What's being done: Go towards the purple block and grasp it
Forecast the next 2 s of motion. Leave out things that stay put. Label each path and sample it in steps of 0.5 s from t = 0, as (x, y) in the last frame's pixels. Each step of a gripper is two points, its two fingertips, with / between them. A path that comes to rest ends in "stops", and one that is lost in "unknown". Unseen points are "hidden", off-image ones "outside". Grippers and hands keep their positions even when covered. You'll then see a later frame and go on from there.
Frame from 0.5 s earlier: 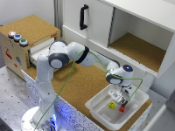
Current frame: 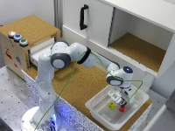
gripper: (126, 102)/(119, 96) (124, 99)/(122, 98) (123, 96)/(123, 96) (124, 95)/(124, 95) (127, 94)/(124, 92)

